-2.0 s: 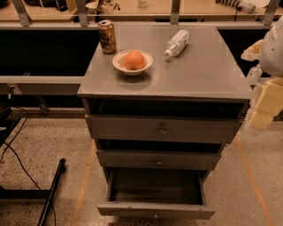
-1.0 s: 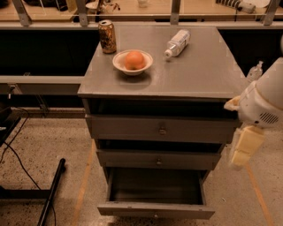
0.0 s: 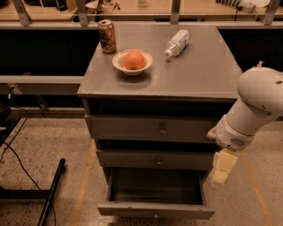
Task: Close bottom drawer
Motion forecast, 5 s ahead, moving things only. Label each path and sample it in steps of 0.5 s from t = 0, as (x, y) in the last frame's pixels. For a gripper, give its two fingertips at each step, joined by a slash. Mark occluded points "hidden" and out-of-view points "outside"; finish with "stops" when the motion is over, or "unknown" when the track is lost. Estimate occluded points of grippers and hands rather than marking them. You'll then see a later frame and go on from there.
robot gripper with yellow fingers: (216, 187)/(211, 179) (216, 209)/(212, 203) (212, 224)/(208, 222) (208, 224)/(205, 217) (199, 218)/(198, 210) (195, 216)/(194, 209) (191, 214)/(191, 207) (193, 215)/(192, 209) (192, 212)/(191, 207) (193, 210)/(192, 205) (193, 210)/(192, 206)

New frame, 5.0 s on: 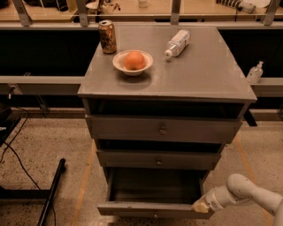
gray wooden drawer with knob: (156, 193) (156, 193) (156, 193) (156, 193) (156, 193) (156, 193) (156, 192) (156, 190) (156, 189) stops
robot gripper with yellow fingers: (193, 210)/(192, 206) (192, 211)/(191, 207) (191, 211)/(190, 207) (190, 214)/(189, 211) (188, 218)/(187, 215) (186, 223)/(185, 219) (183, 222)/(183, 218) (180, 219)/(180, 216) (178, 215)/(178, 212) (175, 212)/(175, 209) (175, 211)/(175, 208)

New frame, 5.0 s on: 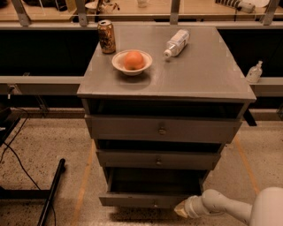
gray wooden drawer with knob: (155, 187) (155, 185) (155, 185) (155, 184) (155, 182) (155, 181) (155, 181) (155, 178) (155, 177) stops
robot gripper with yellow fingers: (175, 211)/(175, 208) (174, 208)/(174, 205) (175, 206)/(175, 203) (174, 205)/(174, 202) (172, 202)/(173, 199) (171, 199)/(171, 196) (171, 198)/(171, 195) (169, 194)/(169, 191) (168, 192)/(168, 189) (168, 191)/(168, 188) (168, 189)/(168, 186)

